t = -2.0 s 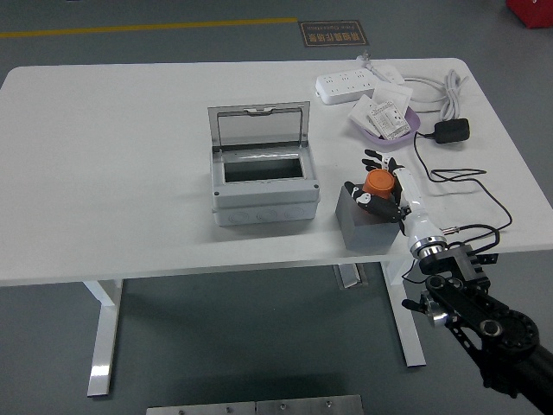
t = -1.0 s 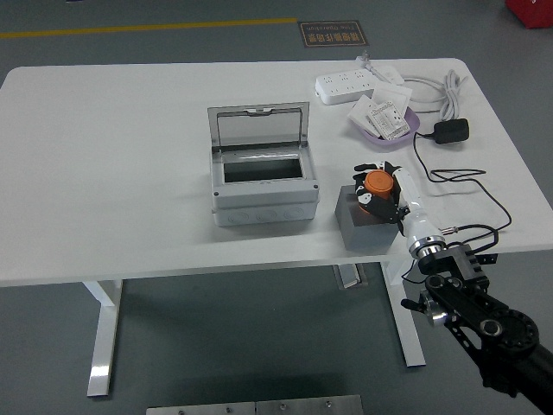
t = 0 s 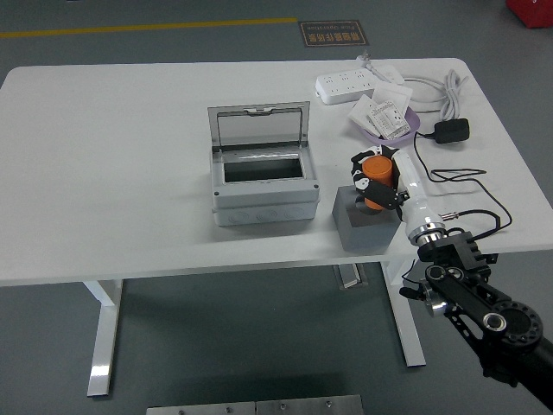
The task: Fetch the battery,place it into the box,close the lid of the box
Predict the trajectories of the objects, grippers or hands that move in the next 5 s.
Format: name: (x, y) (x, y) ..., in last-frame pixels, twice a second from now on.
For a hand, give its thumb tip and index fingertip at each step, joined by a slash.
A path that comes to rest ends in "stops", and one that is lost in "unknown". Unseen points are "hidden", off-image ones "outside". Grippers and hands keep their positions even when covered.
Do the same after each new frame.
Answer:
orange cylindrical battery: (377, 182) (359, 156) (305, 137) (257, 154) (272, 145) (274, 152) (271, 163) (268, 174) (270, 176) (280, 176) (287, 176)
black and white robot hand: (356, 175)/(353, 160) (332, 158)/(325, 143) (278, 145)/(268, 130) (233, 166)/(223, 150) (249, 154)/(241, 142) (250, 161)/(242, 149) (242, 170)/(239, 148) (222, 169)/(229, 128) (204, 151)/(213, 105) (231, 124)/(242, 83) (245, 133)/(257, 97)
human hand on the left: outside outside (68, 59)/(60, 66) (149, 33)/(142, 34) (168, 39)/(160, 47) (210, 118)/(204, 145) (218, 144)/(211, 167) stops
human hand on the right: outside outside (206, 9)/(209, 12) (316, 39)/(323, 42) (307, 44)/(314, 51) (304, 110)/(316, 131) (304, 134)/(315, 150) (304, 135)/(315, 152) stops

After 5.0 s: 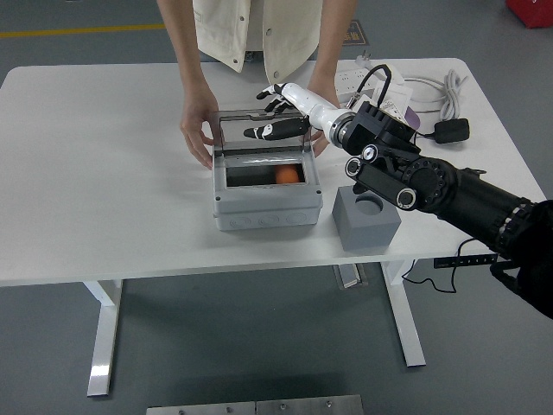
orange cylindrical battery: (287, 176) (288, 176) (283, 176) (275, 176) (266, 176) (256, 176) (250, 177) (252, 177) (259, 177) (269, 177) (275, 176)
transparent hinged box lid: (261, 130) (261, 131) (261, 137) (262, 147) (260, 164) (260, 169) stops
black and white robot hand: (245, 133)/(257, 97) (236, 137)/(249, 103) (235, 148)/(248, 120) (236, 160)/(249, 135) (232, 170)/(246, 144) (250, 158)/(263, 133) (317, 72)/(326, 56) (416, 55)/(398, 30) (434, 67)/(411, 38) (437, 69)/(414, 40) (439, 68)/(416, 40)
human hand on the left: (219, 143)/(212, 167) (219, 142)/(212, 167) (219, 141)/(212, 167) (220, 140)/(211, 166) (221, 142)/(209, 165) (203, 115)/(199, 141) (69, 62)/(75, 87) outside outside outside outside
human hand on the right: (304, 136)/(314, 156) (304, 136)/(315, 156) (305, 135)/(315, 156) (306, 132)/(317, 153) (307, 127)/(324, 142) (297, 114)/(313, 136) outside outside outside outside outside

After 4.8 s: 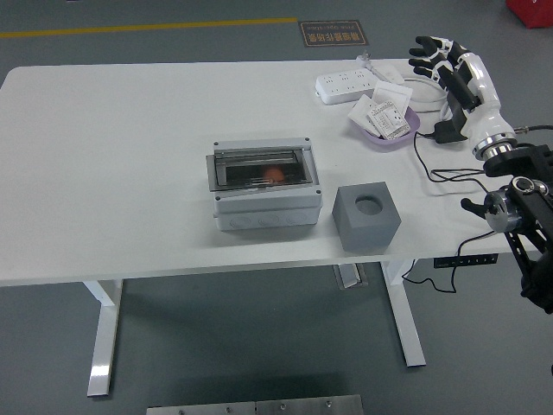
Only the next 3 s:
orange cylindrical battery: (274, 176) (276, 176) (269, 176) (260, 177) stops

